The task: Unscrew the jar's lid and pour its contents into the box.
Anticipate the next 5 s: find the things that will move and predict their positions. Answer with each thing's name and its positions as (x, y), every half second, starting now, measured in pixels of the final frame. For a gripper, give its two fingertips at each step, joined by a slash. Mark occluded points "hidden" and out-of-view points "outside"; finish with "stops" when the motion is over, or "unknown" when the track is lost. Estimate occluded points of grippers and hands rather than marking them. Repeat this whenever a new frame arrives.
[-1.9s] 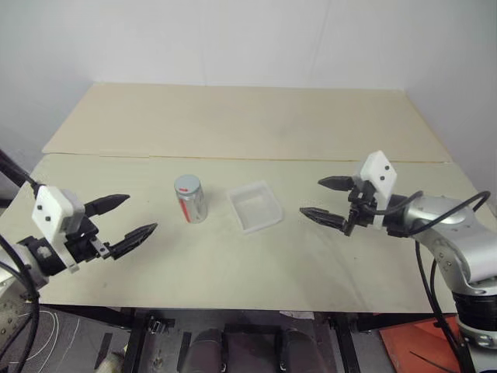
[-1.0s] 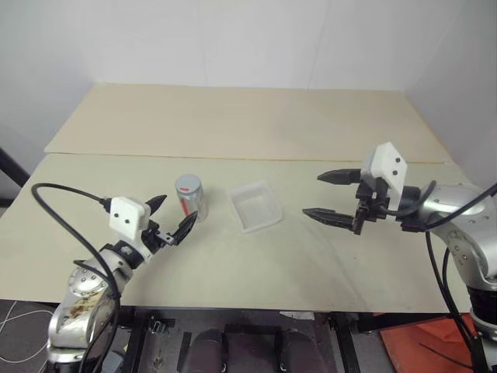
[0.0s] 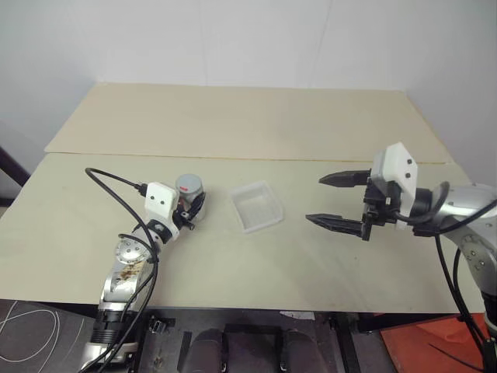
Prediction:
silver jar with red stripe: (192, 202) (194, 185) (221, 179) (235, 178) (237, 184) (237, 193) (233, 200) (221, 191) (224, 184) (222, 182) (218, 183)
gray lid with red mark: (187, 185) (190, 164) (217, 155) (233, 154) (235, 161) (234, 168) (230, 176) (218, 168) (221, 160) (219, 158) (214, 159)
left gripper: (181, 189)/(206, 192) (195, 166)/(212, 182) (228, 162)/(240, 182) (245, 162)/(255, 184) (248, 168)/(256, 193) (249, 176)/(254, 203) (246, 183)/(250, 211) (234, 174)/(239, 198) (236, 167)/(242, 191) (233, 165)/(240, 189) (229, 166)/(236, 189)
right gripper: (318, 181)/(305, 216) (294, 152)/(281, 188) (254, 134)/(239, 168) (238, 136)/(224, 172) (229, 144)/(222, 181) (220, 153)/(223, 190) (209, 163)/(222, 198) (221, 136)/(222, 180) (206, 131)/(194, 172) (212, 133)/(199, 170) (240, 126)/(227, 160)

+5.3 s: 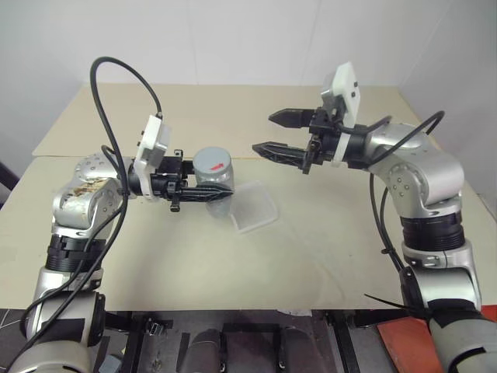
silver jar with red stripe: (216, 185) (219, 183) (223, 180) (221, 179) (217, 179) (217, 179) (222, 177) (221, 176) stops
gray lid with red mark: (212, 162) (215, 159) (220, 156) (217, 155) (213, 155) (213, 155) (218, 153) (217, 152) stops
left gripper: (227, 169)/(234, 192) (230, 166)/(237, 189) (233, 163)/(241, 186) (231, 162)/(238, 185) (227, 162)/(234, 185) (227, 162)/(234, 185) (231, 161)/(239, 183) (230, 159)/(238, 182) (229, 157)/(236, 180) (227, 159)/(235, 181) (227, 161)/(235, 184)
right gripper: (269, 117)/(252, 147) (240, 121)/(224, 155) (203, 126)/(187, 163) (231, 120)/(213, 153) (263, 110)/(245, 140) (250, 105)/(233, 139) (199, 123)/(183, 161) (208, 125)/(194, 162) (218, 127)/(206, 163) (240, 121)/(225, 155) (259, 113)/(242, 145)

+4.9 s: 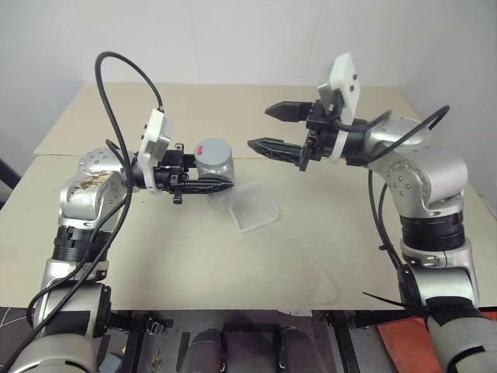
silver jar with red stripe: (217, 176) (220, 176) (220, 176) (219, 176) (214, 177) (200, 165) (225, 161) (250, 157) (245, 138) (225, 121) (205, 160)
gray lid with red mark: (213, 153) (216, 152) (216, 151) (224, 143) (269, 129) (303, 204) (305, 207) (307, 211) stops
left gripper: (227, 162)/(235, 184) (229, 160)/(237, 183) (229, 160)/(237, 182) (229, 160)/(237, 183) (223, 163)/(232, 184) (204, 152)/(219, 169) (233, 156)/(243, 165) (262, 161)/(268, 161) (257, 144)/(263, 137) (232, 126)/(242, 115) (199, 154)/(220, 155)
right gripper: (265, 111)/(247, 142) (223, 128)/(207, 165) (212, 132)/(198, 167) (220, 128)/(208, 154) (268, 119)/(253, 134) (302, 197)/(291, 207) (293, 194)/(282, 211) (284, 191)/(274, 216) (283, 189)/(272, 216) stops

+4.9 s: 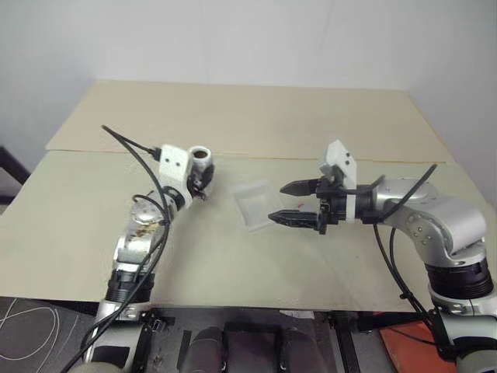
silver jar with red stripe: (201, 170) (223, 121) (262, 159) (242, 133) (189, 167) (187, 151) (192, 141) (262, 158) (259, 143) (193, 134) (200, 183)
small brown nut: hidden hidden hidden hidden hidden hidden hidden (262, 190) (256, 219) stops
left gripper: (191, 160)/(214, 166) (231, 127)/(241, 113) (272, 165)/(277, 163) (241, 131)/(256, 123) (178, 156)/(201, 161) (177, 140)/(199, 147) (185, 127)/(205, 139) (273, 164)/(278, 162) (270, 149)/(276, 145) (182, 124)/(206, 130) (189, 171)/(214, 176)
right gripper: (280, 190)/(268, 216) (283, 184)/(272, 211) (291, 179)/(277, 204) (296, 179)/(281, 204) (293, 174)/(278, 200) (292, 174)/(277, 200) (291, 173)/(276, 200) (292, 162)/(275, 186) (297, 161)/(279, 184) (296, 166)/(280, 189) (294, 169)/(278, 192)

